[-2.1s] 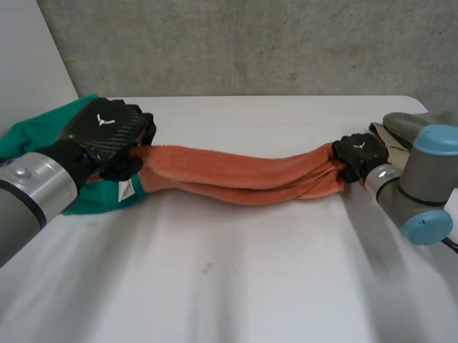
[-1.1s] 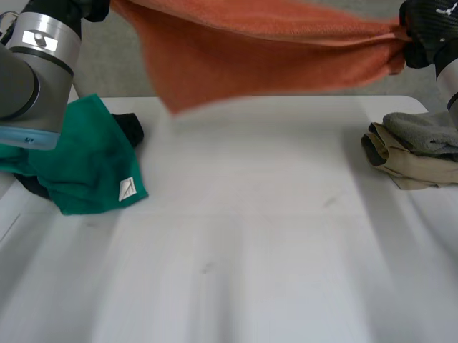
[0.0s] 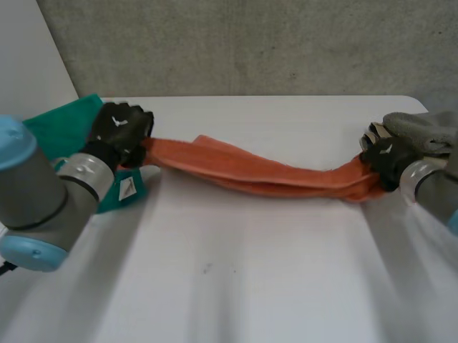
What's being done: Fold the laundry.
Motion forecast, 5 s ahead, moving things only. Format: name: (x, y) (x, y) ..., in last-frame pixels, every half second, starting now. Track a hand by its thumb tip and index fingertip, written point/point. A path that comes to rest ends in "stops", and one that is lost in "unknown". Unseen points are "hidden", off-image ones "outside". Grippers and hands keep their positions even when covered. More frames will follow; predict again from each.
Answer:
orange towel: (258, 171) (265, 222) (263, 226) (267, 219) (282, 165) (262, 99) (250, 145) (244, 164) (241, 179) (248, 203) (256, 139)
left robot hand: (142, 155)/(147, 141) (132, 145)/(137, 129) (137, 169)/(142, 155) (126, 161)/(131, 145) (87, 86)/(92, 66) (102, 41)/(107, 24) (125, 144)/(132, 125) (123, 191)/(132, 169) (108, 198)/(118, 180) (107, 225)/(116, 210) (91, 131)/(99, 121)
right robot hand: (381, 183)/(365, 164) (406, 207)/(377, 179) (368, 211)/(328, 171) (374, 189)/(349, 167) (453, 79)/(444, 56) (426, 33)/(416, 20) (392, 142)/(380, 122) (384, 190)/(371, 166) (409, 202)/(391, 176) (438, 215)/(415, 190) (429, 195)/(409, 172)

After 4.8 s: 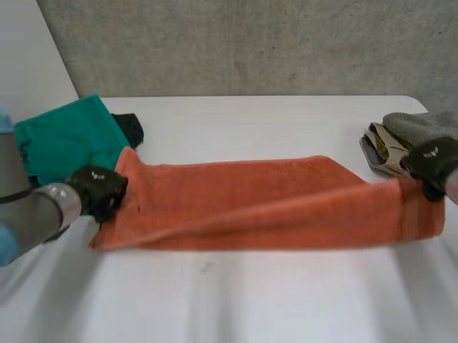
orange towel: (265, 207) (243, 36) (246, 165) (256, 230) (251, 215) (249, 212) (249, 210) (248, 209) (247, 209) (252, 209) (297, 217)
left robot hand: (110, 217)/(119, 202) (64, 1)/(70, 0) (80, 186)/(91, 172) (98, 250)/(110, 233) (119, 193)/(129, 152) (120, 185)/(131, 144) (116, 185)/(129, 152) (112, 184)/(125, 153) (115, 188)/(124, 137) (124, 201)/(132, 134) (119, 194)/(124, 120)
right robot hand: (429, 195)/(409, 172) outside outside (447, 232)/(426, 209) (397, 172)/(382, 136) (384, 164)/(369, 129) (380, 168)/(364, 137) (375, 170)/(357, 137) (385, 188)/(370, 152) (425, 220)/(417, 207) (424, 161)/(408, 140)

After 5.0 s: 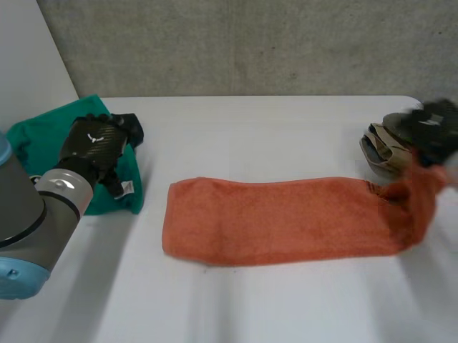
orange towel: (297, 217) (243, 218) (249, 221) (237, 223) (225, 225) (217, 226) (213, 226) (208, 220) (235, 167) (338, 105) (426, 116)
left robot hand: (119, 194)/(124, 120) (127, 191)/(144, 124) (205, 212)/(230, 148) (201, 231)/(219, 167) (196, 250)/(208, 186) (203, 240)/(222, 176) (218, 213)/(251, 145) (226, 195)/(267, 126) (217, 178)/(255, 107) (212, 160)/(247, 87) (224, 173)/(262, 101)
right robot hand: (424, 161)/(408, 140) (219, 247)/(167, 198) (331, 242)/(317, 215) (297, 241)/(280, 202) (263, 241)/(244, 188) (246, 248)/(224, 192) (241, 261)/(214, 207) (234, 258)/(208, 214) (258, 182)/(240, 152) (363, 102)/(350, 76) (451, 119)/(440, 96)

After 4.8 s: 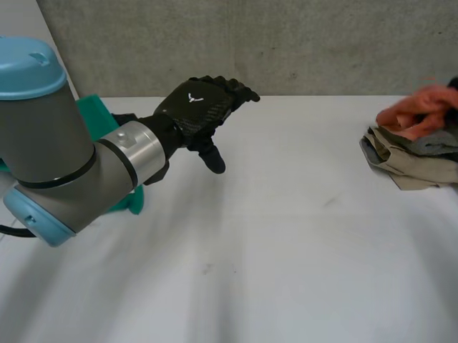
orange towel: (424, 112) (429, 121) stops
green towel: (77, 157) (77, 157) (77, 157) (77, 157) (89, 163) (143, 180) (197, 197) (250, 214) (279, 175) (290, 157) (288, 174)
left robot hand: (220, 169)/(257, 99) (230, 178)/(270, 104) (253, 179)/(302, 96) (99, 132)/(116, 69) (98, 146)/(107, 124) (116, 171)/(129, 134) (133, 196)/(152, 144) (151, 220)/(175, 154) (143, 212)/(164, 148) (195, 236)/(206, 173) (175, 180)/(180, 155)
right robot hand: (451, 119)/(440, 96) outside outside (341, 200)/(308, 133) (356, 231)/(322, 168) (330, 223)/(298, 172) (304, 215)/(273, 176) (278, 207)/(249, 179) (285, 124)/(270, 104) (292, 84)/(277, 56) (318, 122)/(304, 96)

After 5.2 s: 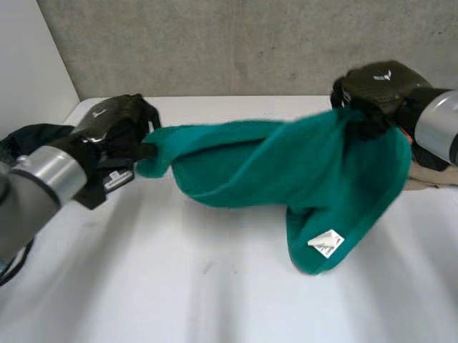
green towel: (301, 175) (286, 178) (272, 181) (258, 184) (258, 184) (243, 150) (268, 179) (240, 82) (240, 184) (243, 183) (245, 181)
left robot hand: (153, 151)/(156, 130) (147, 162)/(151, 142) (142, 173)/(146, 153) (136, 184)/(141, 165) (137, 186)/(142, 167) (89, 134)/(92, 116) (113, 141)/(119, 126) (100, 109)/(106, 89) (133, 197)/(141, 166) (115, 235)/(136, 201) (117, 228)/(137, 198)
right robot hand: (350, 131)/(337, 107) (354, 153)/(336, 122) (357, 176)/(336, 137) (361, 199)/(335, 152) (379, 214)/(354, 182) (452, 149)/(434, 129) (406, 137)/(390, 120) (403, 99)/(394, 72) (374, 202)/(359, 176) (381, 204)/(369, 176) (383, 205)/(370, 177)

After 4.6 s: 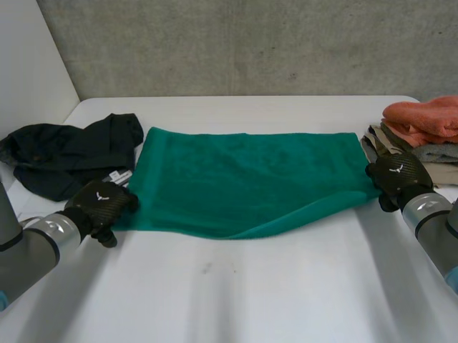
green towel: (243, 182) (246, 180) (248, 179) (252, 179) (258, 185) (265, 191) (265, 189) (265, 187) (265, 184) (256, 192) (247, 199)
left robot hand: (112, 243)/(135, 208) (118, 224)/(137, 196) (124, 206)/(140, 183) (130, 192)/(143, 174) (136, 197)/(151, 176) (142, 203)/(158, 179) (127, 182)/(142, 161) (112, 161)/(125, 143) (97, 140)/(109, 125) (96, 191)/(111, 172) (95, 242)/(114, 218)
right robot hand: (383, 204)/(371, 177) (383, 205)/(370, 177) (383, 205)/(370, 177) (382, 207)/(369, 180) (379, 218)/(366, 193) (376, 229)/(364, 206) (393, 200)/(378, 178) (409, 172)/(393, 151) (426, 144)/(407, 124) (412, 180)/(393, 158) (398, 216)/(378, 192)

